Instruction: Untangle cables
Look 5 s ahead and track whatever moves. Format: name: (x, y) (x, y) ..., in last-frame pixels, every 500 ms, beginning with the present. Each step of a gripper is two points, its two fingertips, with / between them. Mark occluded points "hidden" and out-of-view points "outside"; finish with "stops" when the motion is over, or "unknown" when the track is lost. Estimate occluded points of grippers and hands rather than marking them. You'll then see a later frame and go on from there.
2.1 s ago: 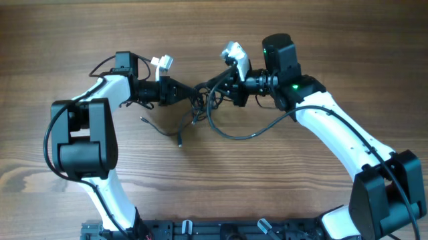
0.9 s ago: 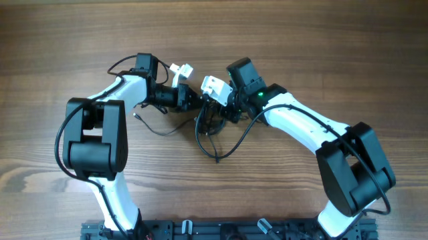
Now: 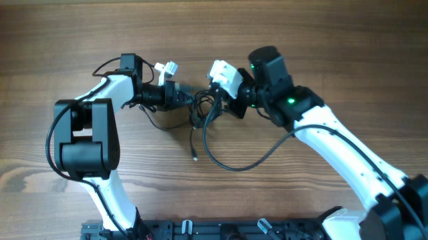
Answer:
thick black cable: (204, 109) (208, 107) (205, 111) (206, 113) (207, 113) (208, 111) (210, 107) (212, 101) (208, 94) stops
thin black cable: (192, 118) (195, 113) (190, 117) (191, 119) (192, 120) (194, 119) (195, 117) (195, 113) (194, 108) stops
robot's left gripper: (196, 99)/(196, 99) (196, 100)/(196, 100) (197, 101)/(197, 101) (201, 105)/(201, 105) (202, 103)/(202, 103) (199, 104)/(199, 104) (198, 105)/(198, 105) (197, 92)/(197, 92) (195, 82)/(195, 82) (195, 80)/(195, 80) (161, 97)/(176, 90)
robot's right gripper: (210, 92)/(210, 92) (248, 88)/(254, 86) (221, 103)/(228, 91) (210, 106)/(213, 88) (211, 104)/(212, 99) (211, 104)/(211, 104) (236, 82)/(236, 82) (230, 90)/(244, 92) (203, 94)/(219, 88) (223, 89)/(223, 89) (234, 90)/(235, 90)

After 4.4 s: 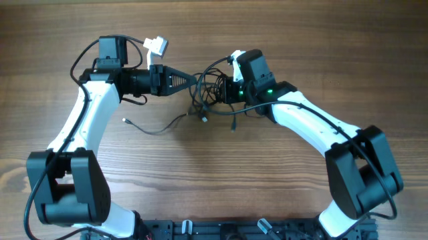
thick black cable: (209, 93) (211, 93) (212, 94) (214, 93) (215, 93) (216, 93) (226, 89) (237, 89) (237, 95) (225, 89) (207, 86)
thin black cable: (193, 105) (195, 106) (198, 106) (199, 105) (201, 105) (202, 104) (217, 97) (234, 95) (239, 102) (227, 95) (208, 89)
robot's left gripper: (196, 80)/(196, 80) (158, 102)/(173, 94) (183, 89)/(195, 85) (178, 90)/(188, 86) (188, 86)/(195, 84) (199, 89)/(200, 89) (169, 49)/(170, 50) (130, 62)/(152, 61) (213, 95)/(229, 97) (223, 100)/(223, 100) (209, 47)/(209, 47)
robot's right gripper: (223, 87)/(224, 87) (238, 88)/(238, 88) (227, 94)/(227, 94) (234, 92)/(235, 92) (234, 92)/(235, 92) (234, 92)/(235, 92) (234, 83)/(259, 82) (265, 83)/(291, 88) (268, 80)/(277, 82) (262, 83)/(278, 86) (232, 84)/(246, 82)

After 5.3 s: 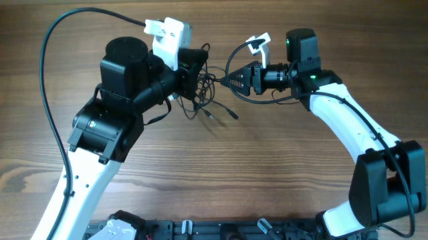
thick black cable: (200, 89) (194, 95) (199, 83) (222, 95) (227, 96) (228, 94) (229, 93) (231, 100) (230, 106) (226, 109) (224, 111)
thin black cable: (201, 91) (188, 95) (196, 85) (217, 92) (220, 92) (221, 90) (221, 88) (223, 94) (222, 98) (216, 100) (213, 102)
robot's left gripper: (207, 53)/(207, 53) (215, 64)/(215, 64) (174, 71)/(174, 71) (102, 74)/(102, 74) (227, 81)/(251, 87) (241, 102)/(241, 102) (235, 86)/(235, 86) (238, 97)/(238, 97) (191, 111)/(193, 111) (219, 88)/(232, 90) (231, 88)/(242, 89)
robot's right gripper: (221, 82)/(230, 76) (192, 91)/(209, 84) (210, 81)/(231, 79) (277, 71)/(298, 77) (292, 74)/(306, 84) (265, 84)/(276, 89) (249, 85)/(254, 88) (249, 87)/(249, 87) (271, 101)/(271, 101) (254, 103)/(254, 103) (245, 106)/(245, 106)

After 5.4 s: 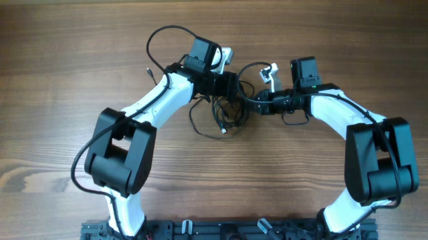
thick black cable: (224, 111) (210, 107) (197, 73) (207, 80) (220, 88) (232, 97) (236, 96) (233, 107) (227, 124) stops
thin black cable: (213, 102) (202, 97) (191, 75) (199, 78) (209, 83) (219, 89) (224, 92) (227, 102) (229, 114) stops
robot's left gripper: (229, 86)/(243, 88) (195, 97)/(195, 97) (165, 65)/(165, 65) (153, 95)/(165, 91) (184, 82)/(210, 80) (210, 89)/(216, 88) (171, 92)/(175, 88) (180, 86)/(187, 79) (199, 104)/(216, 108) (194, 100)/(216, 99) (209, 105)/(233, 98)
robot's right gripper: (245, 106)/(245, 106) (253, 108)/(253, 108) (255, 83)/(255, 83) (263, 87)/(266, 87) (275, 90)/(276, 91) (252, 108)/(258, 112) (247, 74)/(247, 74) (269, 25)/(270, 25) (294, 6)/(294, 6) (275, 80)/(285, 83) (259, 122)/(269, 125)

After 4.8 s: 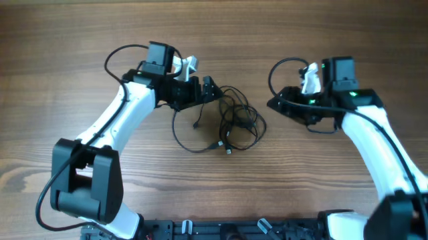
thick black cable: (227, 124) (227, 124) (224, 126) (195, 113) (158, 97) (166, 109) (169, 112) (165, 112) stops
thin black cable: (229, 114) (229, 114) (227, 116) (213, 101) (197, 82) (208, 95) (210, 101) stops
robot's left gripper: (201, 102)/(224, 95) (217, 106)/(238, 99) (221, 121)/(221, 121) (198, 121)/(198, 121) (115, 77)/(115, 77) (145, 106)/(145, 106) (156, 112)/(157, 111) (153, 127)/(156, 125) stops
robot's right gripper: (269, 106)/(281, 112) (253, 133)/(263, 135) (244, 134)/(256, 136) (244, 124)/(244, 124) (264, 86)/(264, 86) (266, 87)/(267, 88) (221, 104)/(229, 102) (177, 113)/(185, 105) (161, 109)/(169, 98) (164, 121)/(166, 114) (170, 122)/(170, 119)

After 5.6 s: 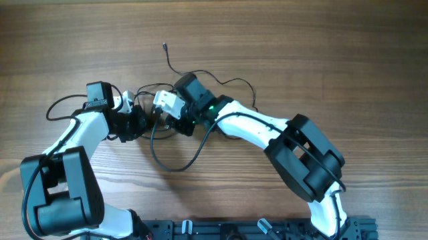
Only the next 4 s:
thick black cable: (163, 113) (163, 113) (164, 114) (165, 115) (170, 116) (172, 117) (178, 119) (186, 120) (188, 120)
thin black cable: (207, 101) (207, 101) (207, 101) (207, 102) (207, 107) (208, 103) (209, 97) (216, 98) (219, 98)
robot's left gripper: (152, 126)/(156, 124) (152, 126)/(156, 123) (152, 126)/(156, 123) (152, 126)/(156, 123) (159, 123)/(167, 117) (160, 120)/(172, 111) (156, 121)/(171, 111) (174, 109)/(181, 107) (167, 100)/(181, 98)
robot's right gripper: (167, 123)/(168, 120) (169, 121)/(173, 113) (173, 122)/(176, 114) (178, 121)/(179, 121) (176, 106)/(176, 106) (183, 85)/(183, 85) (191, 74)/(191, 73) (207, 71)/(207, 70) (211, 67)/(212, 67)

